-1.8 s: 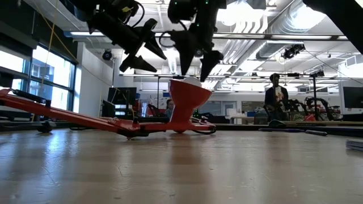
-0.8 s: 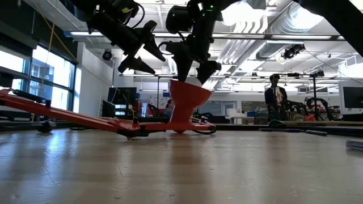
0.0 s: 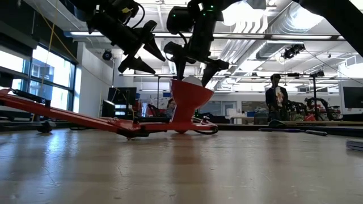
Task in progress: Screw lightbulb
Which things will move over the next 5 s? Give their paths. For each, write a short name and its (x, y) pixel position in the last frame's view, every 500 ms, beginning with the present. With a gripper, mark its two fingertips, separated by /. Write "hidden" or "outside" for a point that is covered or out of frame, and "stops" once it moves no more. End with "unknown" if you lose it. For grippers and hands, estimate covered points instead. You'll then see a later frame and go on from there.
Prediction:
white light bulb: (190, 92) (191, 92) (189, 92) (181, 91) (179, 90) (180, 91) (183, 92) stops
red desk lamp: (132, 115) (133, 115) (132, 115) (124, 114) (122, 114) (123, 114) stops
robot's left gripper: (155, 72)/(164, 62) (155, 73)/(164, 62) (155, 73)/(164, 62) (155, 73)/(164, 62) (155, 73)/(164, 62) (155, 73)/(164, 62) (155, 73)/(164, 62) (155, 73)/(164, 62) (148, 65)/(156, 55) (143, 62)/(152, 52) (143, 62)/(151, 52)
robot's right gripper: (179, 85)/(199, 91) (190, 87)/(195, 90) (200, 90)/(185, 88) (190, 89)/(178, 86) (188, 88)/(176, 85) (188, 88)/(177, 85) (194, 90)/(178, 86) (199, 90)/(181, 84) (204, 88)/(187, 81) (203, 46)/(190, 53) (166, 21)/(170, 34)

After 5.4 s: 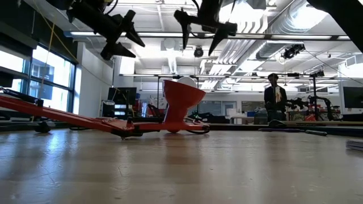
robot's left gripper: (136, 57)/(145, 48) (134, 55)/(142, 46) (129, 61)/(137, 54) (132, 60)/(137, 52) stops
robot's right gripper: (185, 49)/(208, 56) (181, 45)/(204, 52) (169, 38)/(191, 50) (165, 62)/(189, 71) (176, 77)/(199, 83) (175, 80)/(197, 88) (174, 84)/(196, 90) (179, 85)/(193, 89) (180, 85)/(195, 90) (178, 84)/(193, 89) (173, 83)/(196, 90)

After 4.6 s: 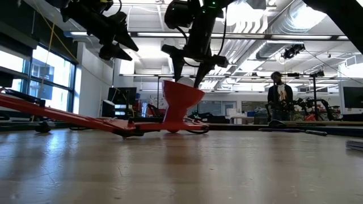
white light bulb: (183, 92) (183, 92) (183, 92) (183, 92) (184, 92) (186, 92) (189, 91) (193, 91) (192, 91) (186, 90) (183, 90)
robot's left gripper: (132, 60)/(138, 51) (132, 60)/(138, 52) (131, 61)/(137, 53) (131, 61)/(137, 53) (131, 61)/(137, 53) (131, 61)/(137, 53) (131, 61)/(137, 53) (128, 64)/(134, 56) (117, 69)/(121, 56) (113, 40)/(116, 17) (114, 47)/(118, 25)
robot's right gripper: (177, 84)/(193, 89) (173, 83)/(196, 90) (174, 84)/(197, 91) (168, 80)/(193, 88) (175, 83)/(198, 91) (168, 89)/(192, 97) (174, 89)/(193, 94) (185, 89)/(204, 96) (199, 93)/(195, 95) (197, 94)/(182, 91) (191, 93)/(180, 91)

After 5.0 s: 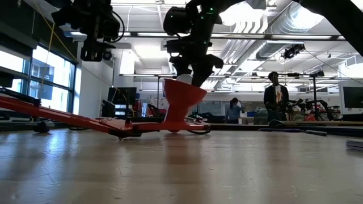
robot's left gripper: (114, 47)/(118, 25) (114, 48)/(119, 27) (115, 48)/(119, 27) (115, 49)/(119, 27) (117, 48)/(121, 27) (117, 48)/(121, 27) (124, 45)/(127, 23) (126, 44)/(127, 22) (127, 44)/(127, 22) (127, 45)/(128, 24) (128, 45)/(129, 25)
robot's right gripper: (191, 93)/(180, 91) (187, 92)/(177, 89) (193, 91)/(175, 89) (195, 86)/(175, 83) (197, 66)/(179, 65) (178, 55)/(176, 61) (154, 41)/(180, 58) (170, 55)/(198, 65) (166, 62)/(192, 73) (173, 70)/(200, 78) (172, 84)/(200, 89)

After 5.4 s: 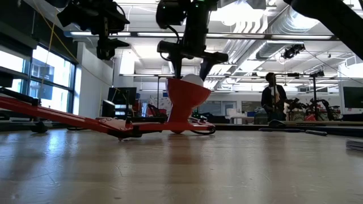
white light bulb: (189, 89) (192, 88) (197, 88) (202, 88) (202, 88) (202, 88) (200, 75) (198, 62) (196, 49) (237, 67) (271, 86)
robot's right gripper: (179, 84)/(198, 88) (181, 83)/(200, 87) (186, 84)/(198, 86) (183, 70)/(186, 71) (191, 62)/(201, 69) (202, 78)/(210, 83) (210, 90)/(218, 93) (206, 89)/(213, 90) (196, 53)/(204, 56) (205, 28)/(217, 37) (274, 87)/(291, 86)

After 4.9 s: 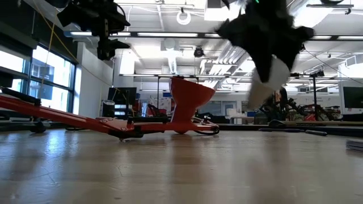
white light bulb: (269, 81) (282, 106) (285, 117) (297, 124) (303, 124) (309, 125) (305, 125) (298, 124) (295, 124) (303, 125) (309, 125)
robot's left gripper: (129, 47)/(130, 27) (129, 49)/(131, 30) (129, 55)/(133, 37) (132, 54)/(137, 38) (122, 13)/(121, 10) outside (127, 6)/(127, 6) (113, 39)/(113, 39) (112, 57)/(112, 57) (105, 62)/(105, 62) (89, 57)/(89, 57)
robot's right gripper: (262, 77)/(278, 78) (280, 108)/(296, 106) (279, 122)/(302, 119) (286, 106)/(300, 103) (254, 42)/(257, 44) (229, 20)/(229, 20) (248, 9)/(248, 9) (247, 51)/(247, 51) (270, 103)/(270, 103) (282, 114)/(282, 114) (279, 52)/(279, 52)

